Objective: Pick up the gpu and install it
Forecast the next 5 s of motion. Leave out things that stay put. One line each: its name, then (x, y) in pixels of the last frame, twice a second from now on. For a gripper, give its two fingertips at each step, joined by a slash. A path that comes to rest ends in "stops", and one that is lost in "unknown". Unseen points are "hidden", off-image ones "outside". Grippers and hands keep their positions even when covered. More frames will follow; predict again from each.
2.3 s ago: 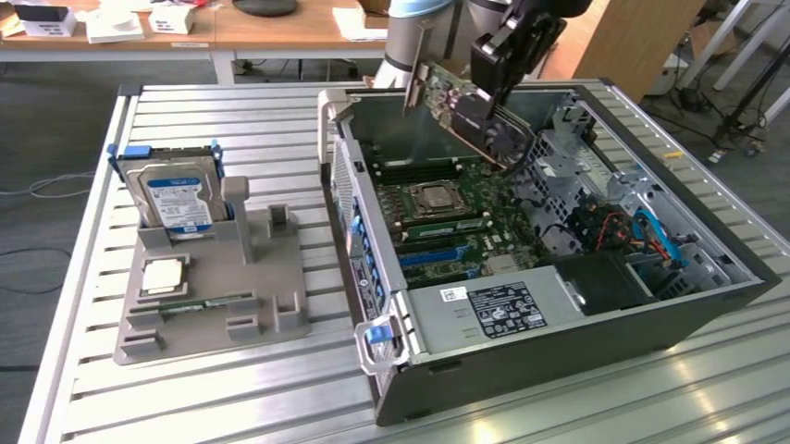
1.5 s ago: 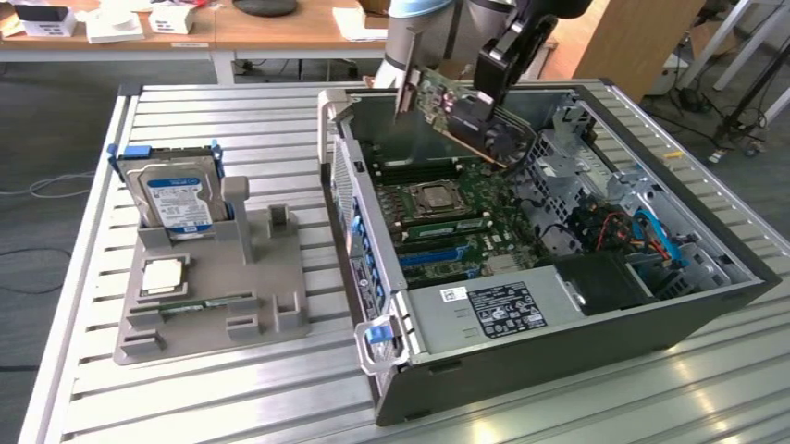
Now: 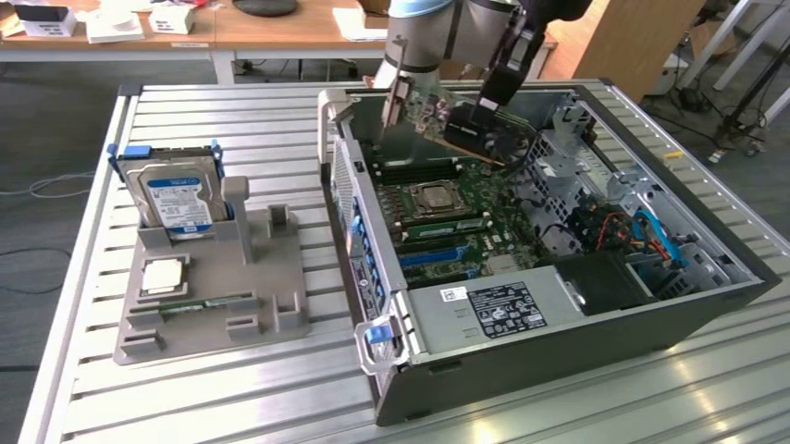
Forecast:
graphics card: (459, 125) (458, 127) (456, 129) (454, 131) (454, 133) (454, 136) (460, 136) (465, 137) (471, 138) (476, 138) (483, 137)
gripper: (480, 112)/(477, 120) (479, 113)/(477, 122) (477, 115)/(477, 124) (476, 117)/(477, 127) (475, 119)/(478, 129) (474, 121)/(478, 131) (474, 123)/(479, 133) (474, 123)/(480, 133) (481, 122)/(487, 132) (495, 121)/(501, 131) (503, 121)/(509, 131)

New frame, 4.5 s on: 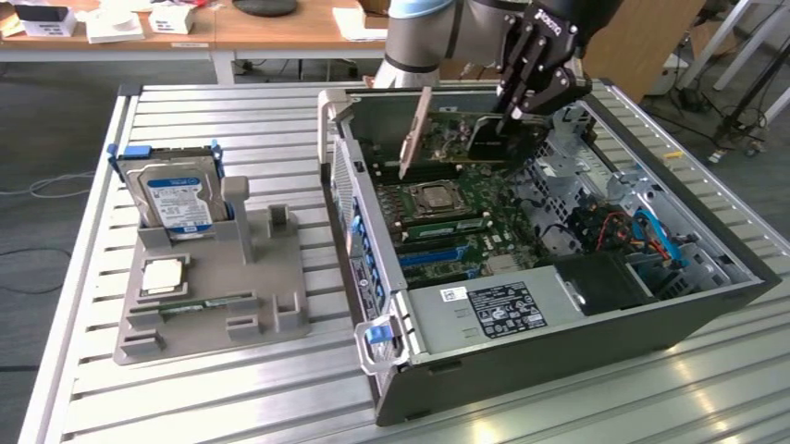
graphics card: (476, 138) (483, 137) (487, 138) (489, 138) (490, 139) (490, 141) (490, 142) (490, 144) (489, 146) (487, 150) (485, 155)
gripper: (495, 121)/(501, 131) (503, 121)/(509, 131) (503, 121)/(509, 131) (509, 121)/(515, 131) (509, 121)/(516, 131) (509, 123)/(515, 133) (508, 125)/(515, 135) (508, 125)/(515, 135) (507, 127)/(514, 137) (506, 131)/(512, 141) (503, 138)/(509, 147)

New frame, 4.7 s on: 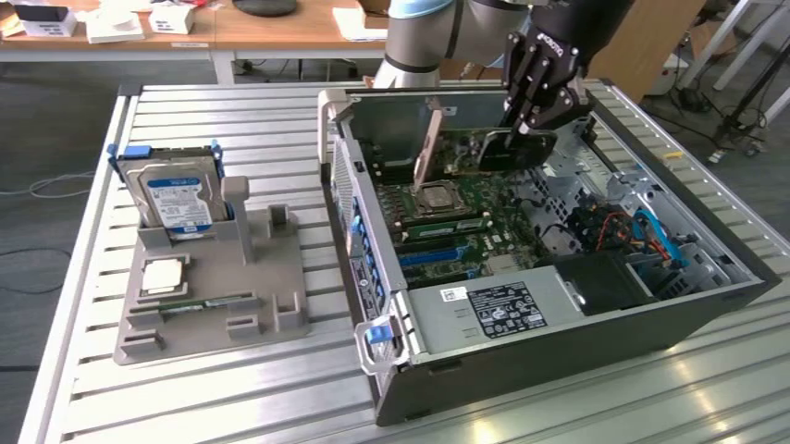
graphics card: (486, 152) (484, 157) (481, 163) (478, 169) (475, 174) (473, 176) (469, 177) (465, 178) (462, 183) (460, 189) (457, 195)
gripper: (504, 134)/(511, 144) (502, 140)/(508, 150) (499, 146)/(505, 156) (497, 152)/(503, 162) (495, 158)/(500, 168) (494, 158)/(500, 168) (488, 159)/(494, 169) (485, 159)/(491, 169) (483, 165)/(488, 175) (480, 171)/(485, 180) (477, 176)/(482, 186)

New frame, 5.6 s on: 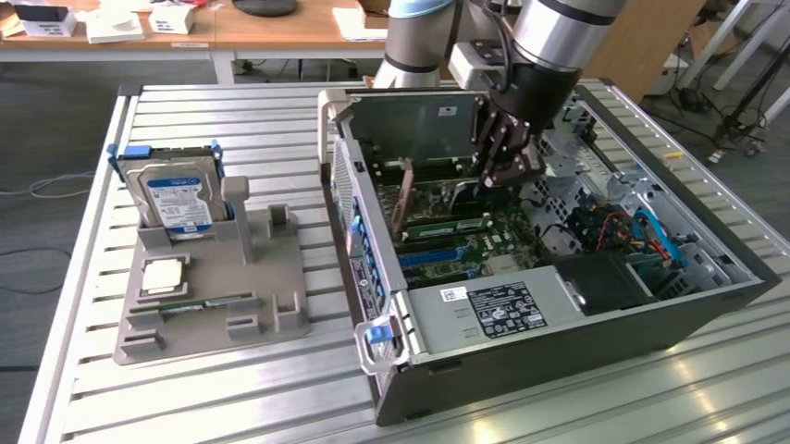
graphics card: (453, 201) (452, 205) (451, 209) (450, 213) (449, 217) (448, 219) (447, 221) (448, 223) stops
gripper: (474, 182)/(479, 192) (472, 186)/(477, 196) (471, 189)/(475, 199) (468, 194)/(473, 204) (466, 199)/(471, 209) (465, 202)/(470, 212) (465, 204)/(469, 214) (465, 207)/(469, 217) stops

